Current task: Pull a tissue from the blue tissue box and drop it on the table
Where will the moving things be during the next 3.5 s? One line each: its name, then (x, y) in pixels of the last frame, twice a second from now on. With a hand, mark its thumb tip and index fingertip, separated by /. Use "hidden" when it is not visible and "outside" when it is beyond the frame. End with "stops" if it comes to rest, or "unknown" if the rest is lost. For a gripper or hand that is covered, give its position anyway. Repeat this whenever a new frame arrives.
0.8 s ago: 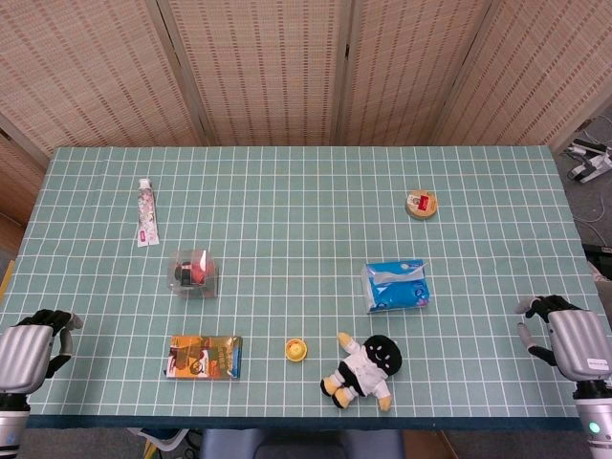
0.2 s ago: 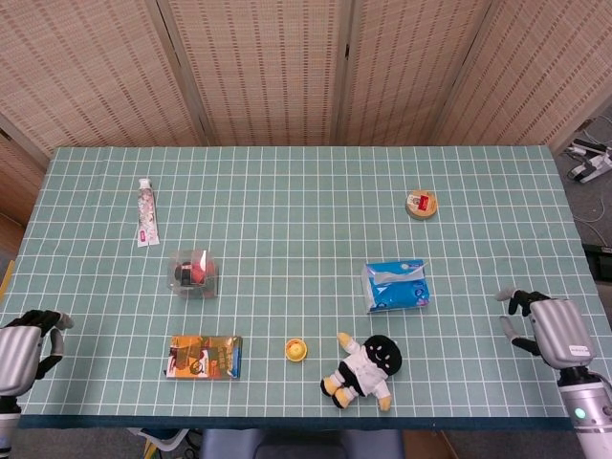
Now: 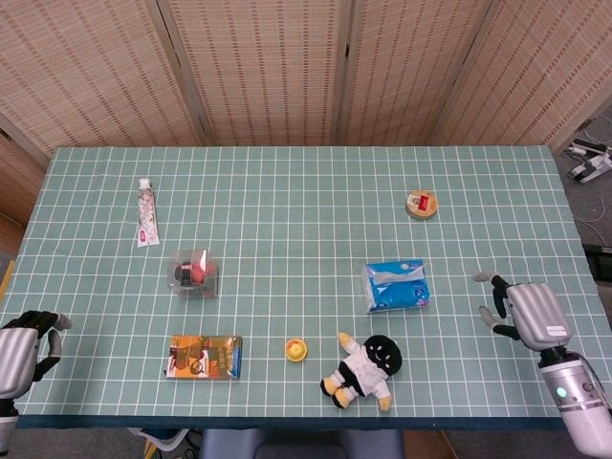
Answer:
white tissue: (397, 276) (397, 276) (397, 276) (396, 271) (384, 264) (354, 272) (339, 299) (337, 315)
right robot hand: (482, 309)/(475, 278) (438, 295)/(427, 259) (409, 286)/(402, 264) (400, 275)/(397, 262) (399, 252)/(397, 239) (369, 270)/(356, 230) (371, 287)/(355, 238) (429, 308)/(421, 274)

